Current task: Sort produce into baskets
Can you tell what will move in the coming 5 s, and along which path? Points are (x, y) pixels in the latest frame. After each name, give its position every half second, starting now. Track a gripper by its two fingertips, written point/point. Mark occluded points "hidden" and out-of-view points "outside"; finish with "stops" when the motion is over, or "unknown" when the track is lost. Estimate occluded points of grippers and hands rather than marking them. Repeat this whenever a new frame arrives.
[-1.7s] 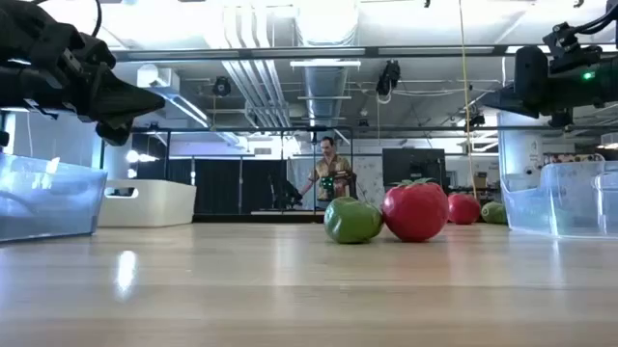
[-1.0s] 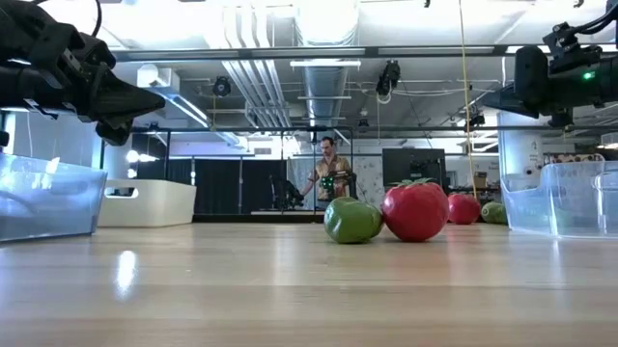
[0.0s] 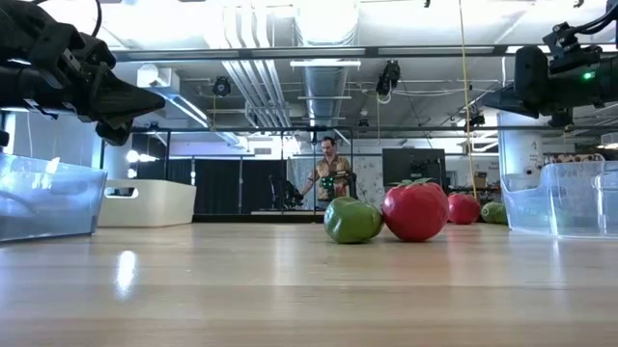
robot's left gripper: (163, 102)/(163, 102) (163, 102)/(163, 102) (163, 102)/(163, 102) (158, 35)/(158, 35) outside outside outside outside outside outside (72, 93)/(82, 95)

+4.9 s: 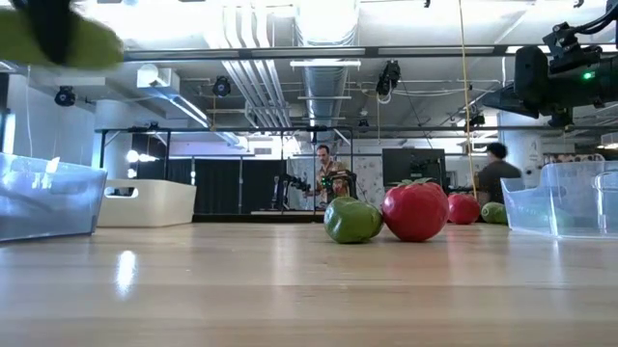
green lime: (350, 221) (350, 221) (350, 221) (350, 221) (350, 221) (350, 221) (342, 221) (333, 221) stops
green cucumber: (56, 40) (47, 114) (39, 187) (37, 217) stops
green cucumber: (363, 220) (363, 220) (363, 220) (363, 220) (363, 220) (363, 220) (339, 177) (310, 124) (177, 54) (14, 135) (14, 191)
robot's left gripper: (57, 73)/(62, 72) (29, 158)/(47, 164) (17, 191)/(43, 202) (164, 107)/(193, 95) (297, 130)/(332, 118) (332, 196)/(374, 187) (343, 232)/(378, 230) (300, 138)/(321, 142) (175, 83)/(195, 83) outside/(3, 147) outside

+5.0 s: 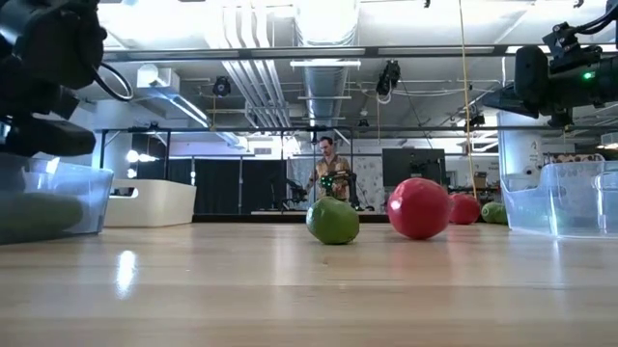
green cucumber: (14, 191) (21, 201) (29, 212) stops
green cucumber: (539, 215) (539, 215) (539, 215) (539, 215) (539, 215) (539, 215) (539, 215) (539, 215) (527, 215) (505, 215) (460, 205)
robot's left gripper: outside outside/(3, 184) (180, 67)/(205, 53) (308, 58)/(332, 42) (258, 115)/(273, 109) (243, 141)/(253, 123) (263, 129)/(271, 109) (278, 149)/(287, 131) (268, 139)/(273, 118) (266, 124)/(268, 101) (258, 101)/(260, 76)
robot's right gripper: (483, 104)/(484, 105) (483, 104)/(484, 105) (483, 104)/(484, 105) (483, 103)/(484, 104) (473, 80)/(474, 80) (481, 129)/(481, 129) (502, 168)/(506, 166) (492, 192)/(512, 181) (508, 210)/(529, 198) (504, 222)/(521, 212) (450, 205)/(462, 201)

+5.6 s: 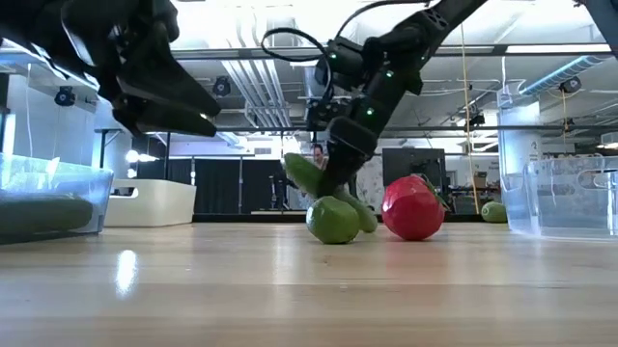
green cucumber: (329, 192) (309, 218) (296, 191) (283, 164) (269, 137) (160, 137) (51, 137) (19, 169) (28, 193) (34, 198) (34, 198)
robot's left gripper: (217, 131)/(220, 113) (237, 136)/(246, 130) (292, 189)/(303, 191) (314, 229)/(323, 234) (273, 150)/(275, 146) (67, 82)/(64, 68) outside/(4, 122) outside outside/(11, 139) (177, 17)/(186, 10) (216, 61)/(217, 49)
robot's right gripper: (319, 197)/(320, 196) (309, 189)/(308, 188) (378, 114)/(369, 130) (414, 102)/(405, 130) (403, 119)/(399, 146) (380, 151)/(385, 165) (364, 176)/(370, 184) (363, 165)/(367, 176) (361, 119)/(364, 138) (393, 92)/(404, 106) (421, 137)/(423, 147)

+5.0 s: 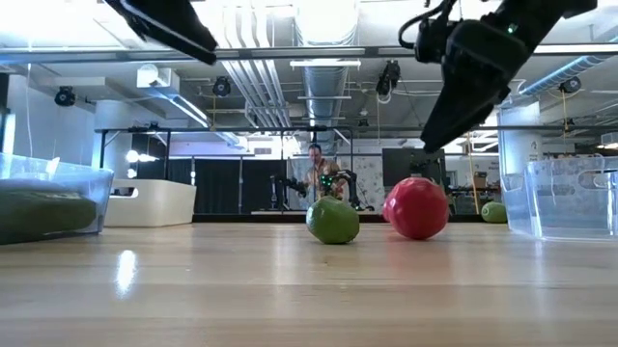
large red tomato: (418, 208) (418, 208) (418, 208) (423, 199) (453, 153) (560, 175) (588, 199) (590, 202) (590, 201) (588, 201) (585, 202)
clear plastic basket: (562, 200) (562, 200) (562, 200) (562, 200) (562, 200) (562, 200) (559, 200) (555, 199) (551, 198) stops
robot's left gripper: (216, 61)/(217, 49) (284, 147)/(301, 131) (295, 194)/(318, 185) (274, 176)/(293, 175) (249, 154)/(264, 160) (223, 179)/(230, 192) (228, 172)/(235, 186) (228, 172)/(235, 185) (261, 140)/(269, 138) (262, 47)/(244, 11) (259, 42)/(241, 10)
robot's right gripper: (421, 137)/(423, 147) (427, 151)/(417, 159) (406, 172)/(403, 175) (423, 233)/(412, 224) (461, 172)/(456, 173) (594, 188)/(592, 179) (576, 203)/(578, 188) (515, 184)/(517, 189) (457, 125)/(474, 132) (406, 181)/(424, 176) (389, 203)/(406, 201)

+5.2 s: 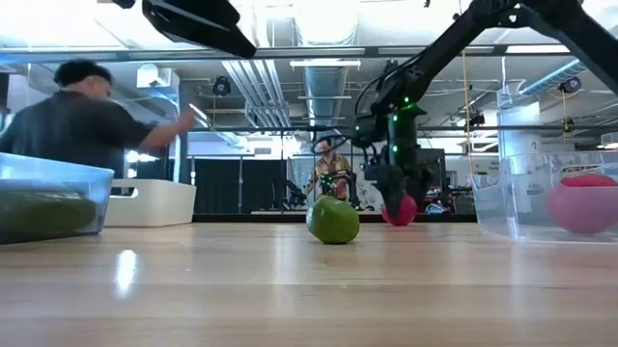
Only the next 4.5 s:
small red tomato: (400, 208) (395, 183) (529, 85) (541, 160) (520, 180) (500, 200) (507, 205) stops
robot's left gripper: (253, 52)/(236, 25) outside (226, 2)/outside (238, 24)/outside outside outside outside outside outside outside
robot's right gripper: (395, 218)/(412, 214) (394, 191)/(404, 190) (548, 111)/(537, 110) (553, 184)/(547, 167) (513, 203)/(515, 190) (503, 220)/(510, 205) (491, 165)/(499, 160) outside outside outside

